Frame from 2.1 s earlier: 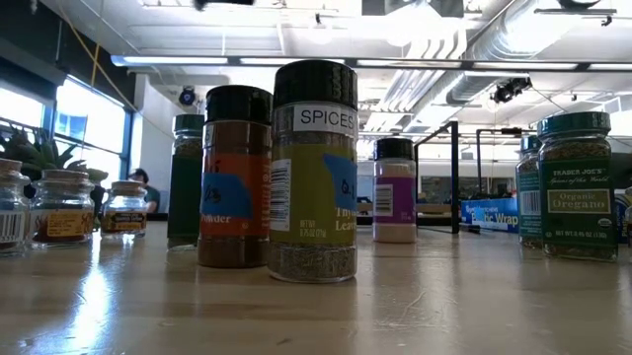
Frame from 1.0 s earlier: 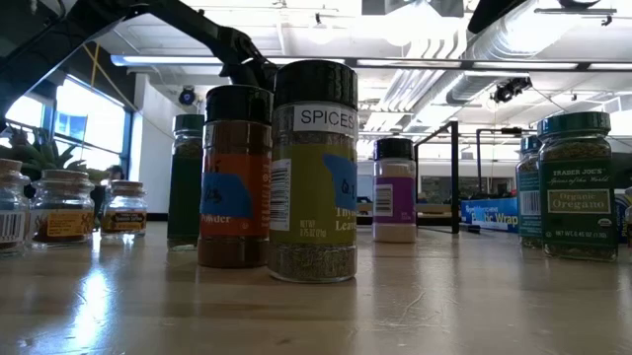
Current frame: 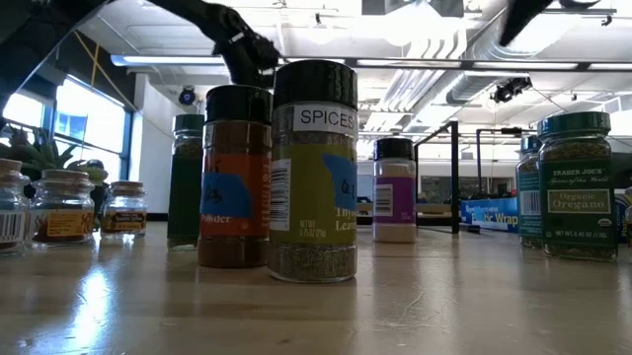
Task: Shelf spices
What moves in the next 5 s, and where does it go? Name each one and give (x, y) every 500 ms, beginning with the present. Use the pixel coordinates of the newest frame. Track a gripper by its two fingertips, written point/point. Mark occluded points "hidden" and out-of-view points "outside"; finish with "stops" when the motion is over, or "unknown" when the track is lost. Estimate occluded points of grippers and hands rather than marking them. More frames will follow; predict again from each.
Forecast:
white-labelled bagel seasoning jar: hidden hidden hidden hidden hidden (417, 54) (396, 117) (378, 169) (372, 178) (367, 185) (367, 185)
robot's left gripper: (270, 131)/(270, 131) (271, 74)/(271, 74) (273, 51)/(273, 51) (260, 37)/(260, 37) outside outside (192, 6)/(192, 6) (193, 11)/(193, 11) (194, 13)/(194, 12) (183, 50)/(183, 50) (184, 56)/(184, 55)
robot's right gripper: (505, 46)/(505, 46) (568, 92)/(565, 99) (576, 162)/(547, 162) (551, 168)/(537, 170) (484, 29)/(469, 43) (451, 8)/(403, 29) (433, 110)/(381, 115) (405, 115)/(346, 120) (432, 34)/(396, 61) (407, 101)/(407, 124) (399, 117)/(393, 136)

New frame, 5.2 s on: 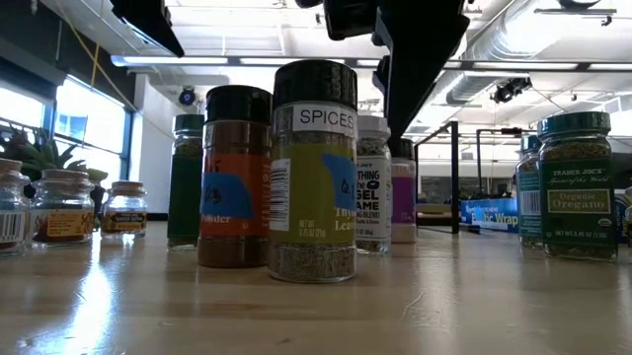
robot's right gripper: (396, 123)/(389, 143) (353, 126)/(362, 146) (360, 123)/(363, 137) outside/(292, 3) (254, 98)/(258, 104) (254, 128)/(258, 131) (255, 129)/(259, 131) (258, 131)/(261, 133) (259, 131)/(263, 133) (264, 108)/(265, 114) (268, 166)/(268, 166)

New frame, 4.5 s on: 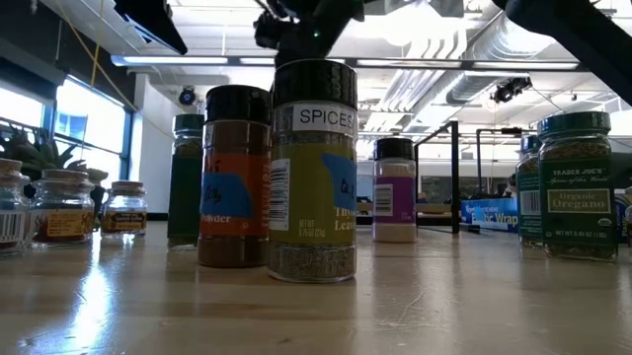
robot's left gripper: (187, 52)/(187, 52) (185, 53)/(185, 53) (186, 53)/(186, 53) (182, 55)/(182, 55) (183, 55)/(183, 55) (200, 77)/(200, 77) (239, 123)/(239, 123) (239, 134)/(239, 134) (243, 139)/(243, 139) (227, 106)/(227, 106) (214, 93)/(214, 93)
robot's right gripper: (264, 108)/(265, 114) (268, 166)/(268, 166) (281, 170)/(281, 170) (288, 175)/(288, 175) (271, 168)/(272, 168) (302, 163)/(302, 163) (330, 159)/(330, 158) (365, 126)/(365, 126) (359, 118)/(359, 118) (290, 164)/(290, 164) (271, 161)/(272, 161)

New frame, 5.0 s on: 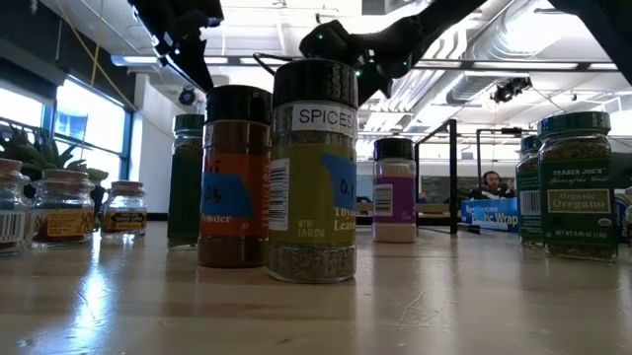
robot's left gripper: (214, 93)/(214, 93) (214, 93)/(214, 93) (214, 93)/(214, 93) (214, 93)/(214, 93) (214, 94)/(214, 94) (214, 94)/(214, 94) (214, 93)/(214, 93) (214, 93)/(214, 93) (214, 94)/(214, 94) (207, 93)/(207, 93) (141, 106)/(141, 106)
robot's right gripper: (271, 161)/(272, 161) (266, 161)/(267, 161) (269, 160)/(269, 160) (272, 155)/(272, 155) (269, 153)/(269, 153) (269, 160)/(269, 160) (245, 142)/(245, 143) (251, 152)/(251, 152) (251, 149)/(251, 149) (270, 76)/(270, 76) (315, 77)/(315, 77)

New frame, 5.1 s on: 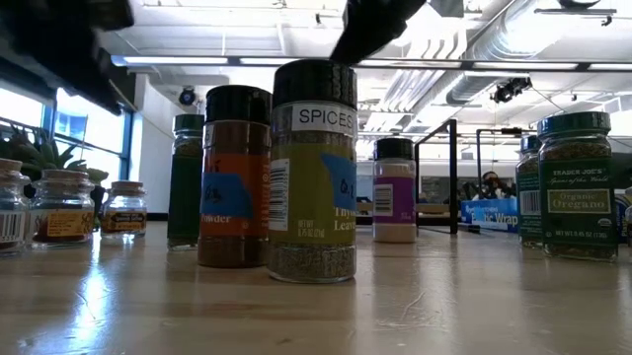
small corked glass spice jar: (124, 210) (124, 210) (124, 210) (138, 210) (196, 135) (231, 91) hidden hidden hidden hidden hidden
robot's left gripper: (122, 115)/(122, 115) (82, 180)/(78, 171) (129, 188)/(118, 192) (147, 199)/(140, 205) (169, 174)/(163, 175) (293, 69)/(297, 62) (319, 157)/(327, 157) (310, 173)/(320, 173) (316, 160)/(328, 157) (292, 41)/(298, 32) (206, 53)/(214, 46)
robot's right gripper: (325, 76)/(325, 76) (346, 87)/(346, 87) (349, 89)/(349, 89) (349, 90)/(349, 90) (384, 88)/(384, 88) (415, 60)/(415, 60) (440, 59)/(440, 58) (438, 58)/(438, 58) (431, 56)/(431, 55) (336, 93)/(336, 93) (305, 139)/(305, 139)

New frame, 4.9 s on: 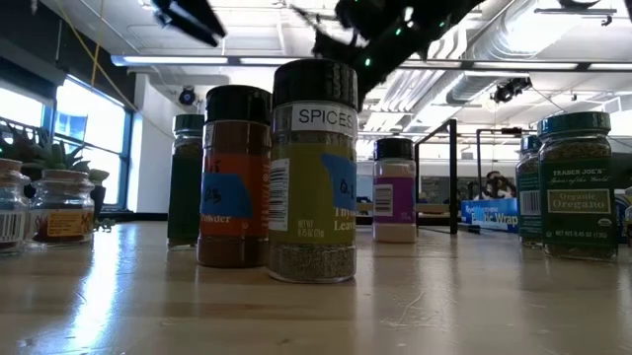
robot's left gripper: (218, 45)/(225, 37) (189, 71)/(197, 63) (190, 70)/(197, 62) (190, 70)/(198, 62) (190, 70)/(198, 62) (191, 69)/(198, 60) (191, 68)/(198, 59) (191, 68)/(198, 59) (191, 68)/(198, 59) (189, 69)/(194, 60) (123, 94)/(108, 76)
robot's right gripper: (301, 126)/(302, 126) (305, 161)/(305, 161) (303, 169)/(303, 169) (299, 168)/(299, 168) (311, 142)/(311, 142) (317, 188)/(317, 188) (300, 197)/(300, 197) (293, 190)/(293, 190) (299, 198)/(299, 198) (305, 172)/(305, 172) (339, 112)/(339, 112)

